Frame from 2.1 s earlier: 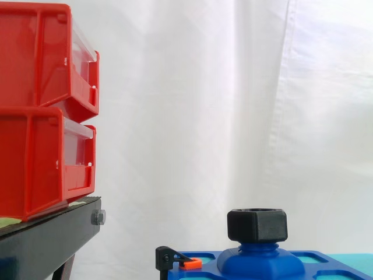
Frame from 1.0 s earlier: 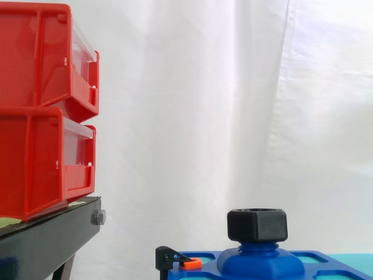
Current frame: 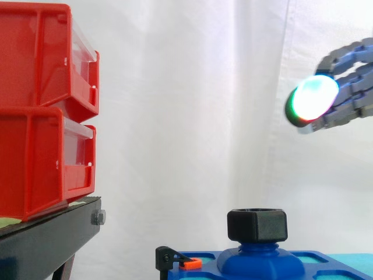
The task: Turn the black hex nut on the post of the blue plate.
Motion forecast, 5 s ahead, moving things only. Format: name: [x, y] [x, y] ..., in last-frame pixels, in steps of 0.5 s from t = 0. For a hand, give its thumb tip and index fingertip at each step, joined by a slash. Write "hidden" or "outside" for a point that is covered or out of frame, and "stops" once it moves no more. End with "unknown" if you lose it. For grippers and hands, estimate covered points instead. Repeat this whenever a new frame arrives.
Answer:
robot hand with glowing fingertips: [372, 47]/[300, 117] [324, 63]/[242, 139] [280, 89]/[195, 162] [282, 122]/[202, 183] [283, 155]/[209, 205] [282, 174]/[213, 216] [277, 167]/[214, 206] [271, 137]/[208, 184] [264, 114]/[191, 187] [263, 138]/[193, 228] [268, 159]/[205, 242]

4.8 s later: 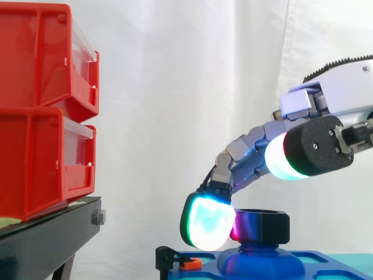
robot hand with glowing fingertips: [269, 162]/[205, 246] [266, 156]/[207, 235] [265, 152]/[211, 228] [260, 134]/[207, 210] [260, 127]/[205, 204] [265, 134]/[208, 212] [271, 141]/[211, 220] [272, 148]/[218, 223] [264, 132]/[207, 209] [259, 124]/[196, 207] [260, 141]/[192, 231]

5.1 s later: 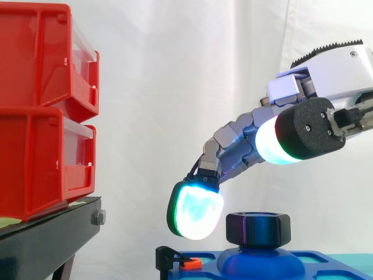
robot hand with glowing fingertips: [260, 145]/[192, 236] [261, 150]/[198, 234] [262, 155]/[204, 231] [263, 157]/[208, 228] [262, 142]/[202, 218] [263, 135]/[194, 221] [271, 146]/[201, 233] [274, 152]/[206, 238] [271, 157]/[207, 235] [271, 160]/[214, 233] [264, 133]/[206, 205]

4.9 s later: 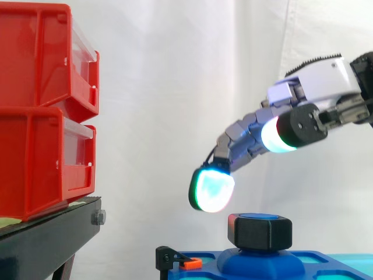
robot hand with glowing fingertips: [265, 138]/[209, 209] [261, 113]/[198, 190] [271, 133]/[206, 216] [280, 148]/[215, 234] [283, 154]/[219, 236] [283, 156]/[217, 231] [280, 152]/[216, 223] [277, 141]/[214, 214] [277, 130]/[209, 208] [290, 144]/[217, 228] [300, 159]/[225, 245]

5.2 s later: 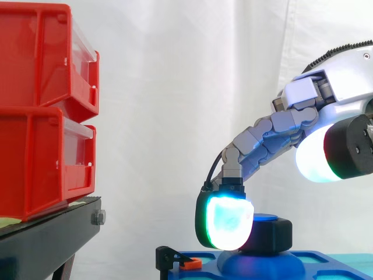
robot hand with glowing fingertips: [300, 161]/[227, 246] [294, 164]/[222, 241] [290, 172]/[215, 240] [285, 173]/[210, 237] [280, 165]/[214, 228] [275, 145]/[209, 214] [274, 140]/[199, 217] [280, 151]/[199, 232] [288, 160]/[207, 240] [296, 169]/[215, 249] [297, 169]/[219, 247]

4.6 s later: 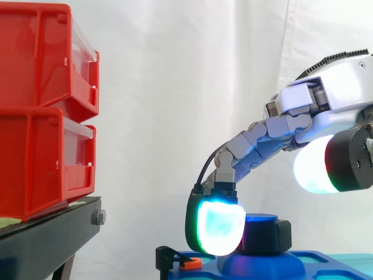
robot hand with glowing fingertips: [298, 171]/[217, 251] [296, 169]/[220, 246] [294, 166]/[222, 240] [290, 160]/[220, 232] [292, 164]/[219, 228] [293, 164]/[219, 225] [293, 161]/[223, 221] [292, 150]/[228, 212] [289, 146]/[216, 196] [301, 224]/[205, 214] [290, 252]/[196, 236]

